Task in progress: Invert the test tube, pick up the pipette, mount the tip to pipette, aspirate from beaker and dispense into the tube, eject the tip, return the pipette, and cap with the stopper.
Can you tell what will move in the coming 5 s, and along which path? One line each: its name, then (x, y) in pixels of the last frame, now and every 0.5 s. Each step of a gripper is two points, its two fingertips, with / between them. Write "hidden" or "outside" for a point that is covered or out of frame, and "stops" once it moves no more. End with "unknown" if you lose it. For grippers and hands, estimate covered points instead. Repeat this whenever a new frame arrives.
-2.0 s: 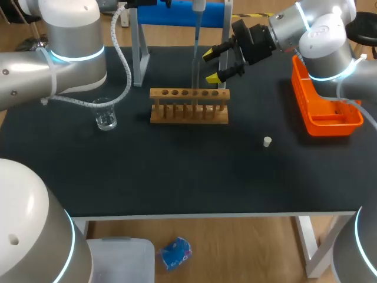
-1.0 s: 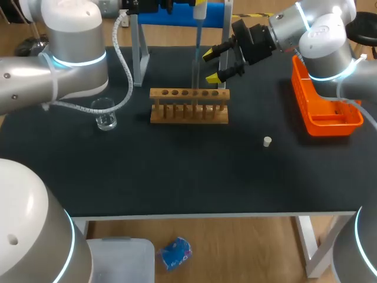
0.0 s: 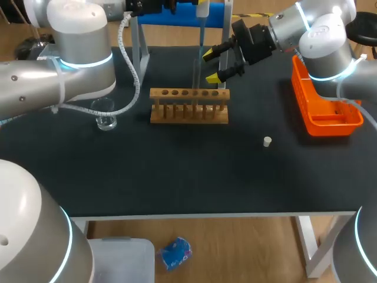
white and blue pipette with tip: (203, 6) (202, 8) (201, 9) (200, 12) (199, 16) (199, 20) (200, 22) stops
robot's left gripper: outside outside outside outside/(208, 2) (205, 1)/(208, 7) (204, 7)/(207, 12) (204, 9)/(207, 14) (205, 11)/(208, 17) stops
robot's right gripper: (205, 81)/(202, 62) (205, 81)/(202, 62) (205, 81)/(202, 62) (205, 81)/(202, 62) (205, 81)/(202, 62) (205, 81)/(202, 62) (205, 81)/(202, 62) (205, 81)/(202, 62) (205, 81)/(202, 62) (210, 75)/(207, 55) (232, 50)/(225, 28)

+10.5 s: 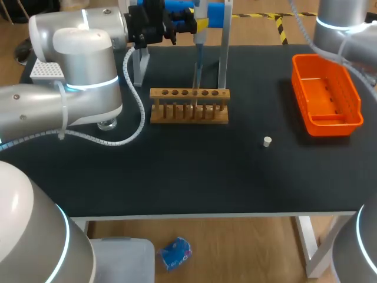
white and blue pipette with tip: (200, 27) (200, 26) (200, 26) (200, 26) (200, 26) (200, 26) (200, 26) (200, 26) (200, 26) (200, 24) (201, 16)
robot's left gripper: (205, 14)/(208, 19) (205, 13)/(208, 19) (205, 13)/(208, 19) (205, 13)/(208, 19) (205, 13)/(208, 19) (205, 13)/(208, 19) (205, 13)/(208, 18) (205, 13)/(208, 19) (205, 13)/(208, 19) (205, 13)/(208, 18) (205, 3)/(208, 8)
robot's right gripper: outside outside outside (259, 12)/outside (259, 39)/(249, 17) (255, 46)/(247, 24) (240, 74)/(234, 52) (227, 85)/(222, 63) (218, 86)/(213, 64) stops

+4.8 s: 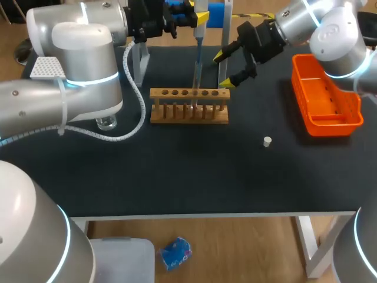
white and blue pipette with tip: (200, 21) (201, 10) (202, 5) (209, 5) (221, 20) (231, 43) (236, 50) (233, 69) (229, 85) (229, 88) (229, 90)
robot's left gripper: (205, 7)/(208, 13) outside outside outside outside/(230, 4) (240, 32)/(244, 39) (241, 34)/(246, 42) (235, 60)/(240, 67) (233, 71)/(238, 78) (232, 75)/(236, 81) (232, 77)/(237, 84)
robot's right gripper: (219, 86)/(213, 64) (219, 86)/(213, 64) (219, 86)/(213, 64) (218, 85)/(212, 63) (239, 85)/(231, 60) (252, 114)/(242, 87) (253, 117)/(244, 89) (250, 112)/(241, 87) (239, 108)/(229, 84) (227, 107)/(216, 83) (222, 107)/(211, 84)

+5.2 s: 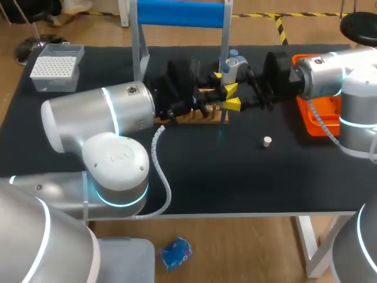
white and blue pipette with tip: (229, 91) (228, 93) (245, 88) (272, 77) (309, 60) (332, 50) (341, 47) (350, 45) stops
robot's left gripper: (231, 78)/(236, 84) (231, 79)/(236, 86) (215, 61)/(234, 81) (213, 61)/(234, 83) (214, 61)/(234, 83) (228, 46)/(247, 70) (252, 25)/(267, 49) (272, 13)/(285, 38) (276, 10)/(289, 34) (275, 10)/(288, 34) (295, 5)/(308, 25)
robot's right gripper: (220, 104)/(212, 87) (218, 100)/(215, 93) (226, 98)/(223, 92) (262, 85)/(260, 77) (301, 64)/(299, 57) (329, 55)/(326, 48) (346, 52)/(344, 45) (342, 49)/(340, 43) stops

